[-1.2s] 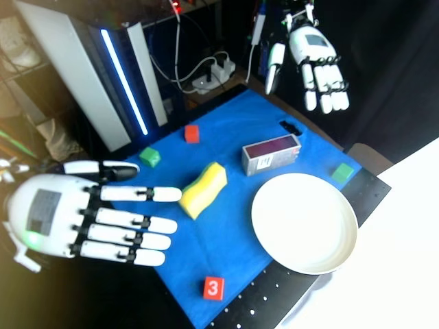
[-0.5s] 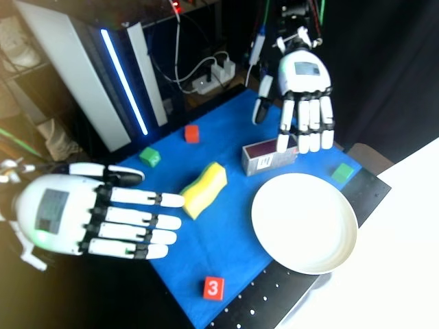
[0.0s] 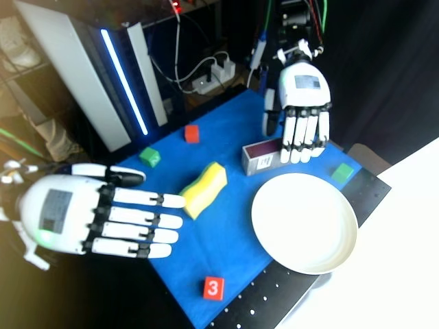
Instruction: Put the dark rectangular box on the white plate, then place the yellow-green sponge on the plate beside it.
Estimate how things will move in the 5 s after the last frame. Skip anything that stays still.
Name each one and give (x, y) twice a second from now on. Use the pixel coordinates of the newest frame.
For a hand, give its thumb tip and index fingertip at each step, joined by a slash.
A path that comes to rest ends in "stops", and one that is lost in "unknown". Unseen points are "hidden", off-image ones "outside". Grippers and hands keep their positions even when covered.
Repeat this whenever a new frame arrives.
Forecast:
dark rectangular box: (271, 155) (284, 171) (298, 187) (306, 201) (304, 212) (303, 223) stops
yellow-green sponge: (203, 190) (203, 190) (203, 190) (203, 190) (203, 190) (203, 190) (203, 190) (206, 187) (212, 180) (224, 175) (263, 179)
left robot hand: (144, 178)/(185, 202) (146, 179)/(187, 202) (149, 180)/(189, 203) (153, 177)/(195, 199) (159, 170)/(205, 190) (165, 162)/(216, 181) (179, 168)/(229, 182) (190, 174)/(239, 183) (197, 172)/(243, 181) (209, 172)/(254, 181) (248, 174)/(292, 186)
right robot hand: (268, 135)/(285, 162) (282, 150)/(301, 172) (295, 165)/(317, 181) (298, 167)/(325, 180) (284, 148)/(319, 162) (270, 130)/(313, 143) (262, 107)/(304, 108) (259, 92)/(299, 84) (260, 91)/(303, 83) (261, 91)/(306, 84) (259, 93)/(304, 87)

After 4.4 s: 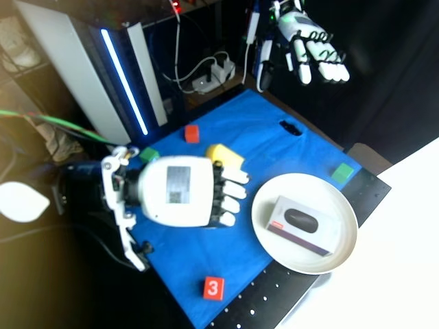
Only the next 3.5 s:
yellow-green sponge: (217, 174) (255, 178) (293, 182) hidden (298, 175) stops
left robot hand: (202, 171)/(247, 180) (241, 174)/(285, 185) (279, 176)/(322, 190) (309, 171)/(371, 174) (309, 163)/(371, 163) (299, 147)/(367, 144) (211, 140)/(243, 153) (122, 134)/(120, 162)
right robot hand: (261, 90)/(306, 83) (260, 92)/(305, 86) (258, 94)/(303, 90) (257, 95)/(300, 92) (257, 95)/(300, 93) (257, 94)/(303, 91) (257, 69)/(324, 71) (256, 44)/(345, 51)

